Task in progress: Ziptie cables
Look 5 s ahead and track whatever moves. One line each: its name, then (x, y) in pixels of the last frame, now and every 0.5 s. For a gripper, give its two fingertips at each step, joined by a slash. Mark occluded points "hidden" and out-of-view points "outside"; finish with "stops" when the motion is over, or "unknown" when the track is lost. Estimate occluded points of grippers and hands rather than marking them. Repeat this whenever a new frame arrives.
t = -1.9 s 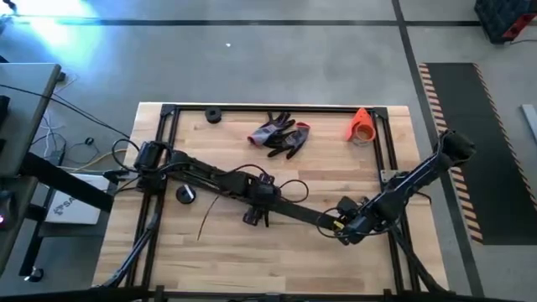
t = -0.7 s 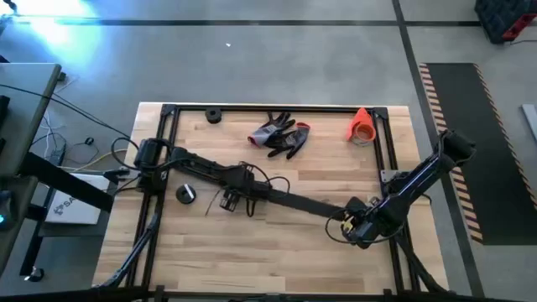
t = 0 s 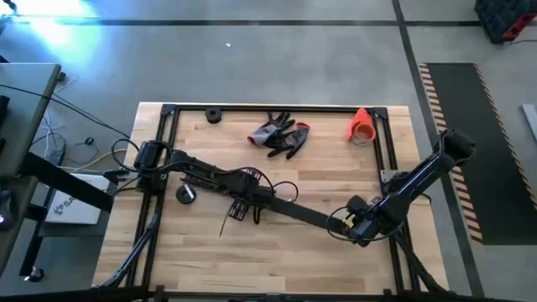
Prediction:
right gripper: (341, 232)/(347, 221) (347, 232)/(352, 219) (338, 224)/(342, 211) (341, 222)/(345, 209) (343, 221)/(347, 209) (345, 224)/(348, 211) (345, 224)/(349, 211) (345, 220)/(349, 207) (346, 217)/(348, 204) (342, 217)/(345, 204) (339, 216)/(342, 203)

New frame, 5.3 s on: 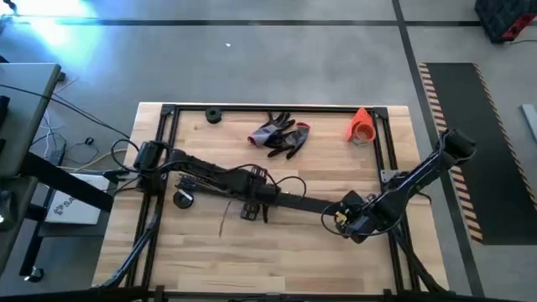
long black slotted cable duct: (260, 196) (257, 193) (251, 189) (252, 189) (261, 194) (270, 199) (271, 199) (271, 199) (270, 198) (274, 201) (280, 203)
black zip tie: (227, 211) (214, 207) (214, 201) (211, 200) (215, 203) (220, 207) (219, 208) (215, 204) (212, 199) (217, 209) (226, 214)
left gripper: (247, 202)/(251, 189) (231, 197)/(235, 184) (225, 194)/(229, 180) (222, 193)/(226, 179) (230, 197)/(234, 182) (238, 201)/(242, 186) (239, 200)/(244, 186) (233, 197)/(237, 183) (222, 194)/(227, 180) (231, 198)/(236, 185) (238, 201)/(243, 188)

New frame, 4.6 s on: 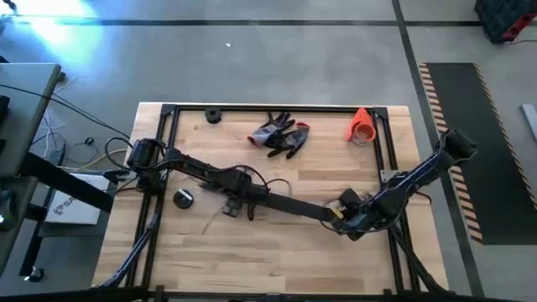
long black slotted cable duct: (275, 201) (281, 203) (281, 205) (284, 204) (275, 204) (274, 205) (278, 210) (284, 210) (287, 210) stops
black zip tie: (218, 211) (228, 215) (228, 215) (223, 210) (207, 213) (204, 214) (211, 219) stops
left gripper: (232, 199)/(237, 185) (240, 202)/(245, 189) (238, 202)/(243, 189) (243, 205)/(248, 191) (237, 203)/(241, 190) (227, 202)/(232, 189) (227, 205)/(232, 191) (233, 206)/(238, 193) (237, 207)/(242, 193) (229, 204)/(233, 191) (213, 201)/(218, 188)
right gripper: (332, 222)/(336, 209) (337, 225)/(341, 212) (344, 228)/(348, 216) (336, 221)/(340, 209) (336, 222)/(339, 210) (338, 225)/(343, 211) (342, 232)/(347, 219) stops

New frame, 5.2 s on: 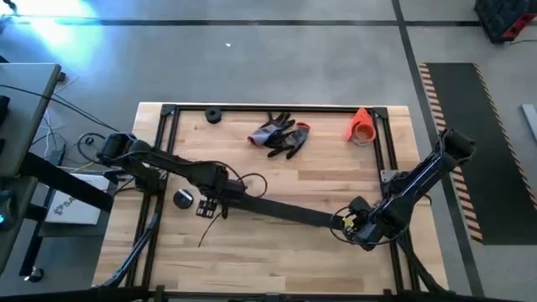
black zip tie: (214, 221) (212, 222) (224, 224) (222, 226) (226, 235) (228, 233) (241, 231) (236, 231) (219, 236) (227, 233) (234, 231)
left gripper: (208, 202)/(213, 189) (213, 206)/(218, 192) (221, 205)/(226, 193) (225, 203)/(227, 196) (229, 202)/(230, 199) (232, 202)/(232, 199) (232, 203)/(232, 200) (227, 204)/(228, 200) (221, 205)/(222, 202) (224, 207)/(225, 204) (228, 209)/(228, 205)

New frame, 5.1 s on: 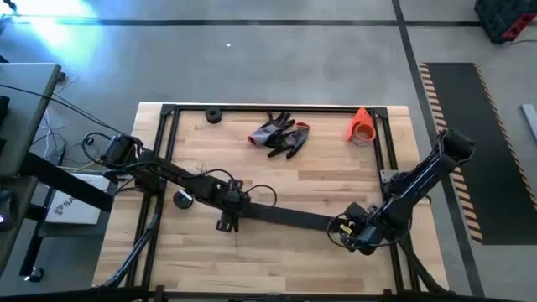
black zip tie: (235, 231) (232, 228) (228, 230) (242, 234) (255, 228) (253, 214) (247, 215) (237, 213) (226, 211) (220, 210) (220, 212)

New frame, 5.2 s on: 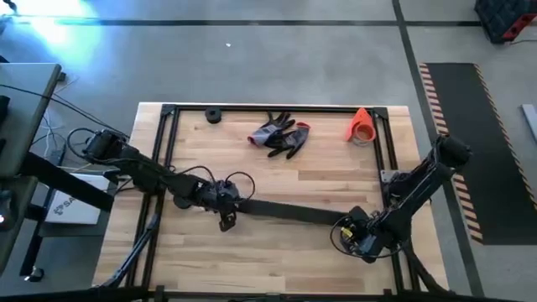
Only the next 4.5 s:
black zip tie: (220, 212) (213, 215) (210, 214) stops

